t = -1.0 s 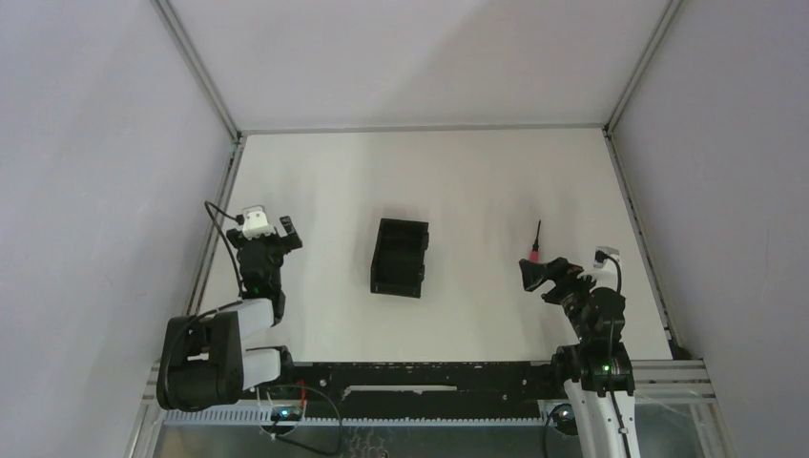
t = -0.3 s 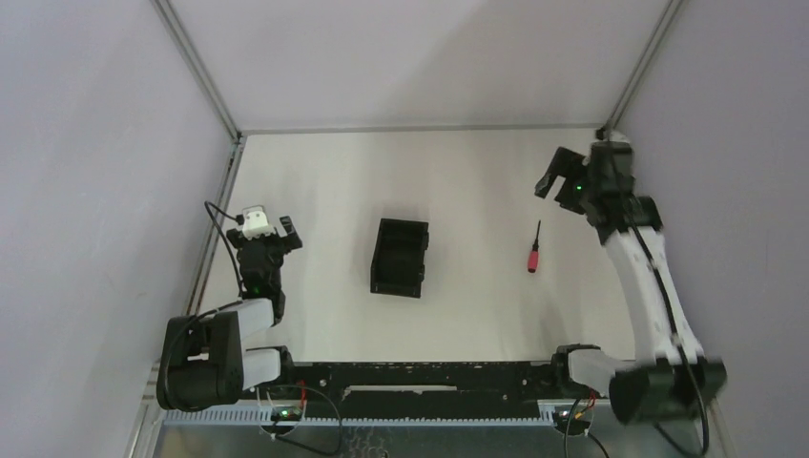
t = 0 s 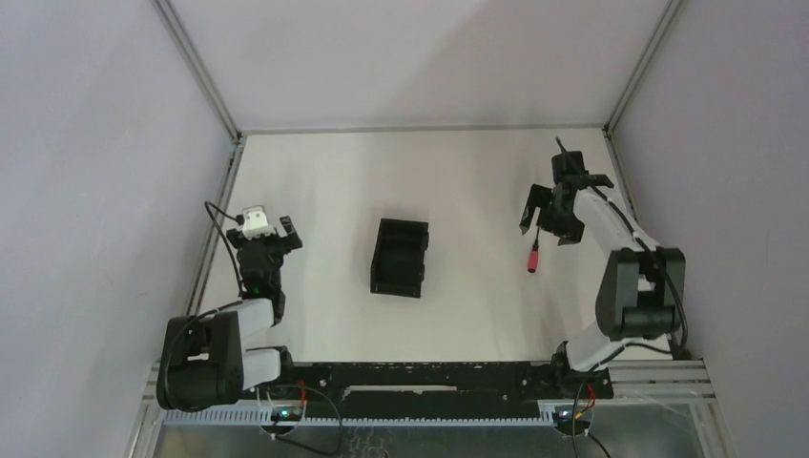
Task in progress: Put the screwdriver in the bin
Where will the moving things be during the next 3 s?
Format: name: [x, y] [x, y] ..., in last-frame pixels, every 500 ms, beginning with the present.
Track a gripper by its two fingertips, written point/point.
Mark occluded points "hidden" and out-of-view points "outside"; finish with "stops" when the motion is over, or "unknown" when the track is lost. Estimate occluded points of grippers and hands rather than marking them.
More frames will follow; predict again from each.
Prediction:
red-handled screwdriver: [535, 248] [535, 248] [543, 227] [483, 232] [405, 243] [399, 258] [399, 262]
right gripper: [522, 233]/[560, 244] [530, 248]/[540, 251] [539, 228]/[547, 231] [479, 234]/[487, 235] [403, 246]/[411, 243] [396, 259]/[405, 256] [389, 246]/[415, 239]

